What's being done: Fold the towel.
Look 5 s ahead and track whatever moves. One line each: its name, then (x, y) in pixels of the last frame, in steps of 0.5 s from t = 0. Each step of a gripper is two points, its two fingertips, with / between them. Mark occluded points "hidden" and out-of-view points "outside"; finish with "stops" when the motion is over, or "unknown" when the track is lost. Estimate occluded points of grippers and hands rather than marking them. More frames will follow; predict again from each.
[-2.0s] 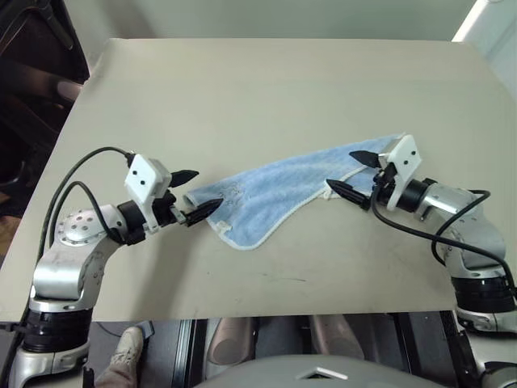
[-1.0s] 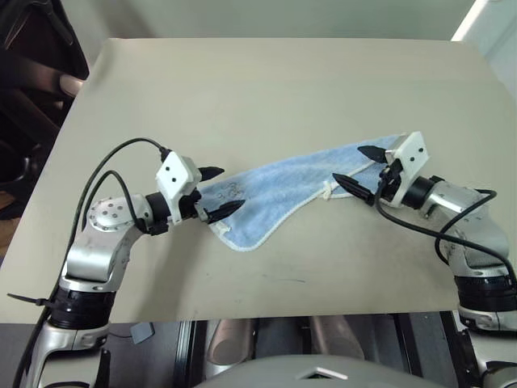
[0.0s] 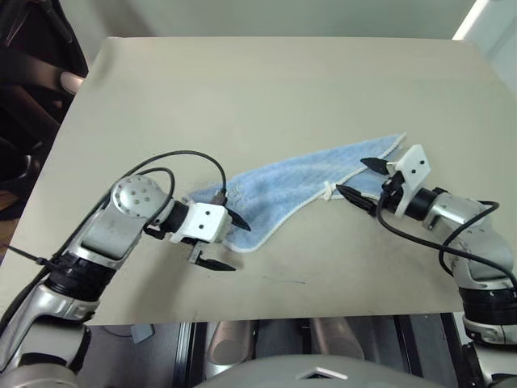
light blue towel: (291, 183) (294, 182) (298, 180) (301, 180) (301, 180) (301, 179) (301, 179) (301, 179) (301, 179) (299, 150) (297, 102)
left gripper: (250, 230)/(236, 270) (242, 229)/(232, 256) (229, 224)/(225, 236) (219, 223)/(218, 226) (214, 226)/(213, 229) (216, 226)/(215, 229) (220, 227)/(219, 230) (221, 228)/(220, 231) (221, 230)/(220, 233) (197, 162)/(197, 165) (158, 48)/(158, 52)
right gripper: (360, 160)/(335, 185) (368, 155)/(342, 181) (378, 146)/(351, 174) (394, 131)/(369, 163) (407, 129)/(391, 167) (411, 125)/(396, 160) (402, 137)/(399, 146) (399, 139)/(397, 145) (399, 136)/(395, 148) (415, 105)/(414, 111) (447, 50)/(446, 53)

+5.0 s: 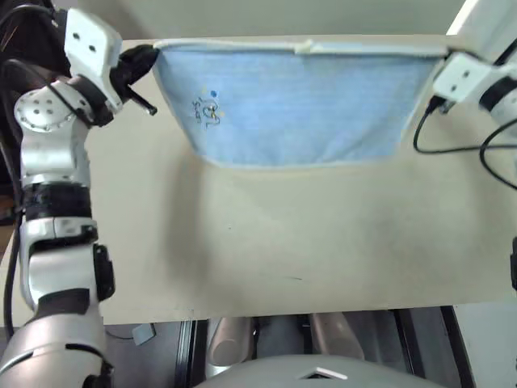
light blue towel: (297, 102) (295, 83) (284, 168) (282, 174) (282, 172) (282, 171) (282, 171) (282, 171) (282, 171) (292, 171) (318, 167)
left gripper: (158, 48)/(158, 52) (141, 63)/(142, 66) (154, 162)/(154, 166) (166, 154)/(166, 158) (176, 150)/(177, 152) (175, 141)/(186, 156) (175, 123)/(194, 147) (202, 124)/(221, 154) (246, 153)/(257, 187) (254, 165)/(263, 198) (254, 167)/(263, 200)
right gripper: (447, 50)/(446, 53) (458, 74)/(456, 78) (415, 198)/(412, 203) (404, 162)/(402, 168) (397, 151)/(394, 156) (385, 154)/(384, 163) (376, 168)/(378, 177) (361, 177)/(368, 189) (359, 171)/(368, 194) (382, 168)/(385, 192) (428, 158)/(430, 167)

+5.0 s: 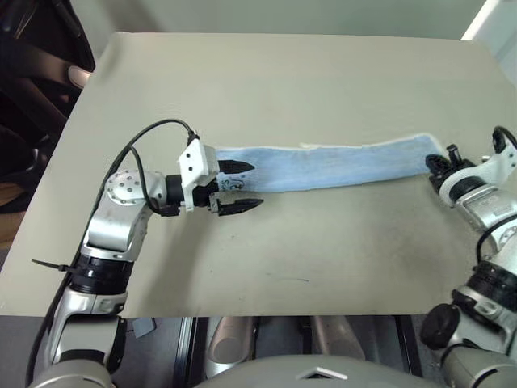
light blue towel: (318, 167) (297, 168) (277, 168) (273, 168) (273, 168) (274, 169) (275, 169) (275, 169) (269, 168) (262, 166) (259, 166)
left gripper: (254, 167)/(263, 200) (257, 170)/(267, 202) (256, 171)/(267, 203) (236, 171)/(254, 193) (217, 187)/(239, 190) (205, 185)/(222, 177) (207, 176)/(217, 169) (215, 172)/(217, 167) (249, 173)/(251, 171) (284, 173)/(286, 175) (272, 144)/(290, 155)
right gripper: (428, 158)/(430, 167) (368, 141)/(366, 157) (318, 152)/(305, 169) (311, 150)/(310, 156) (308, 164)/(310, 167) (309, 166)/(311, 169) (312, 175)/(313, 179) (319, 177)/(320, 180) (331, 172)/(332, 175) (343, 167)/(344, 170) (341, 159)/(342, 162)

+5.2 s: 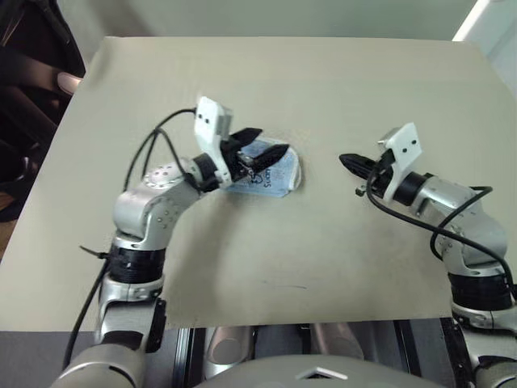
light blue towel: (258, 166) (257, 165) (258, 164) (254, 164) (252, 163) (245, 162) (326, 150) (406, 138) (449, 146) (450, 157) (451, 158)
left gripper: (263, 130)/(289, 145) (240, 144)/(256, 153) (245, 163)/(246, 165) (209, 143)/(212, 144) (213, 145)/(215, 146) (214, 145)/(217, 146) (218, 147)/(221, 148) (222, 148)/(225, 150) (239, 153)/(240, 154) (251, 156)/(253, 158) (255, 157)/(258, 159)
right gripper: (339, 155)/(340, 158) (309, 157)/(310, 160) (284, 169)/(284, 171) (307, 153)/(301, 159) (277, 165)/(284, 172) (250, 163)/(258, 170) (332, 151)/(337, 157) (413, 138)/(416, 144) (452, 157)/(452, 164) (460, 165)/(458, 183) (459, 153)/(448, 167)

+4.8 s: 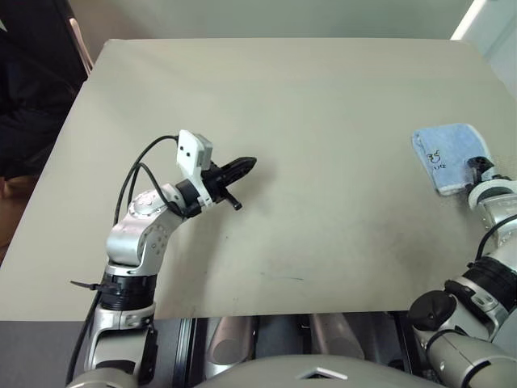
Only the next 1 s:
left gripper: (254, 158)/(257, 160) (257, 155)/(258, 158) (236, 180)/(238, 183)
right gripper: (470, 161)/(467, 188) (443, 142)/(420, 137) (339, 162)/(313, 179)

